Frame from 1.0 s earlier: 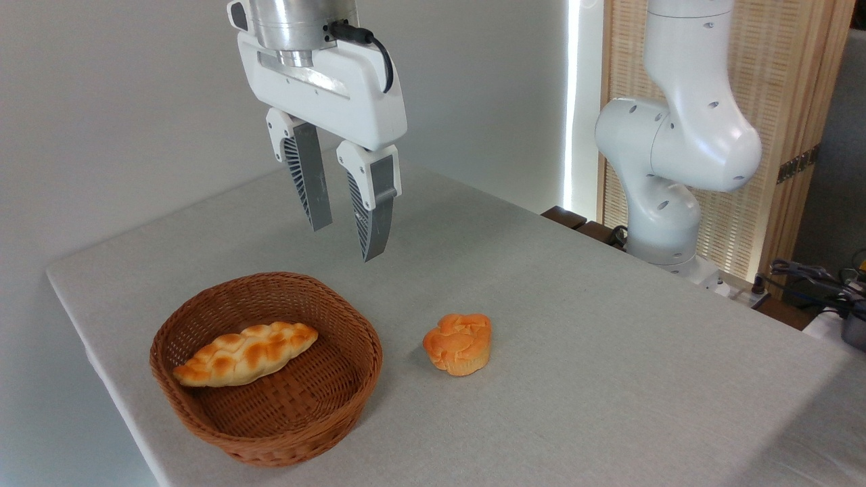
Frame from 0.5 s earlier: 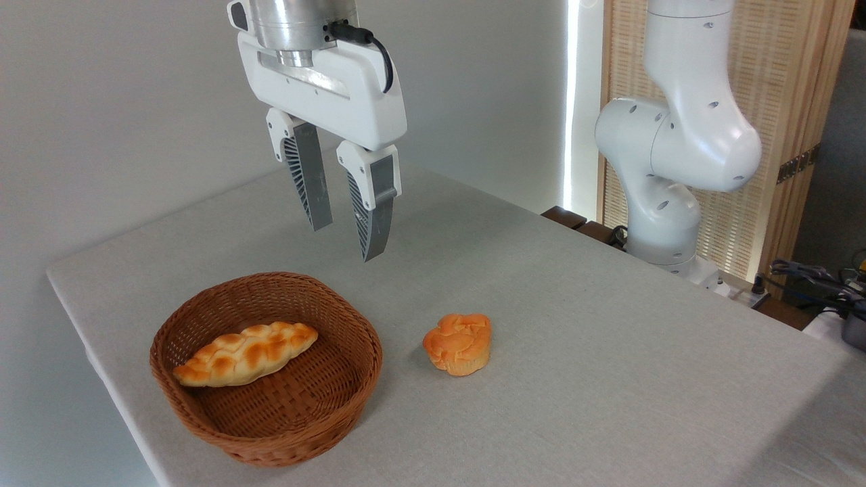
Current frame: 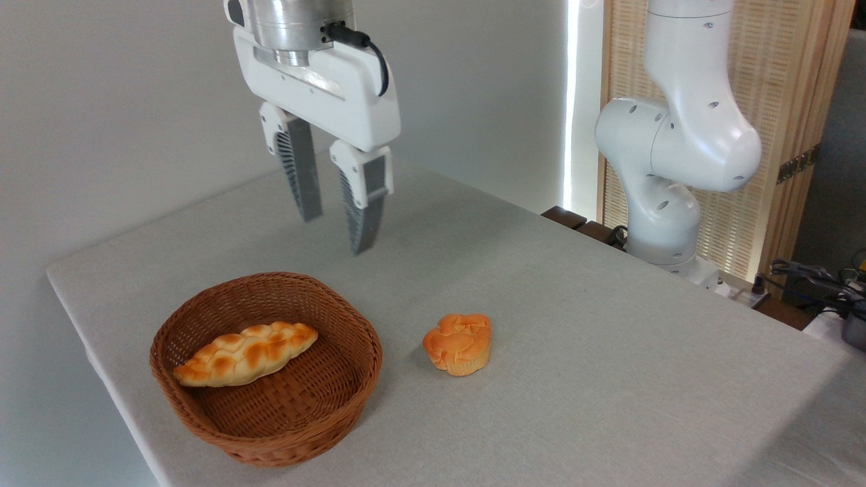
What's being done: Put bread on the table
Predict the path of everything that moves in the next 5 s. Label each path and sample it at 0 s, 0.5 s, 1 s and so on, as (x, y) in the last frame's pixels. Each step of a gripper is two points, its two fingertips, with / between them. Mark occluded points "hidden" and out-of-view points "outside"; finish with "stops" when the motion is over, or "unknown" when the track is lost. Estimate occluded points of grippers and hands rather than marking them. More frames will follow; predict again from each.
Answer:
long braided bread loaf: (246, 354) (246, 354) (246, 354) (246, 354) (246, 354) (246, 355) (246, 355) (245, 353) (237, 283) (361, 227) (391, 237)
robot gripper: (313, 219)/(363, 252) (218, 229)/(253, 272) (226, 289)/(244, 332) (238, 312)/(247, 354) (250, 330)/(252, 371) (252, 340)/(254, 374) (252, 344)/(253, 368) (251, 345)/(251, 361) (242, 272)/(245, 285) (359, 218)/(367, 229) (373, 212)/(386, 228)

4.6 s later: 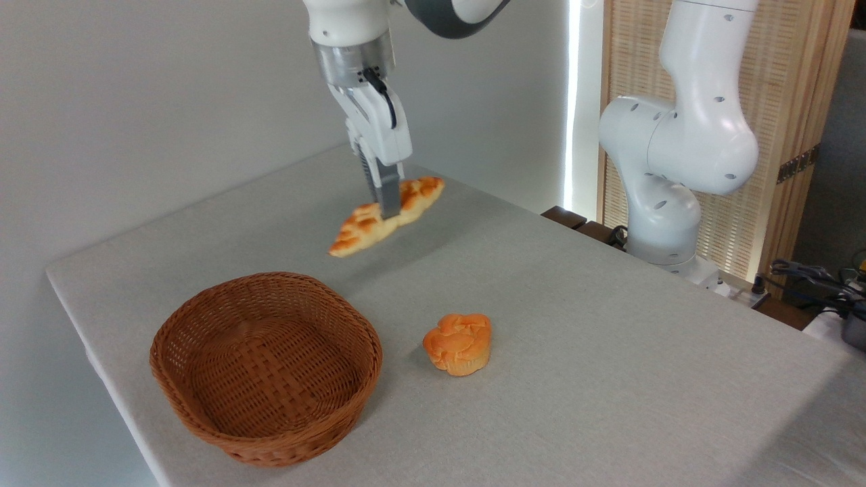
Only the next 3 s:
long braided bread loaf: (386, 216) (392, 242) (398, 268) (403, 288) stops
robot gripper: (383, 207)/(391, 218) (370, 213)/(384, 231) (358, 219)/(378, 244) (341, 222)/(368, 254) (317, 218)/(355, 254) (327, 221)/(368, 257) (332, 223)/(375, 258)

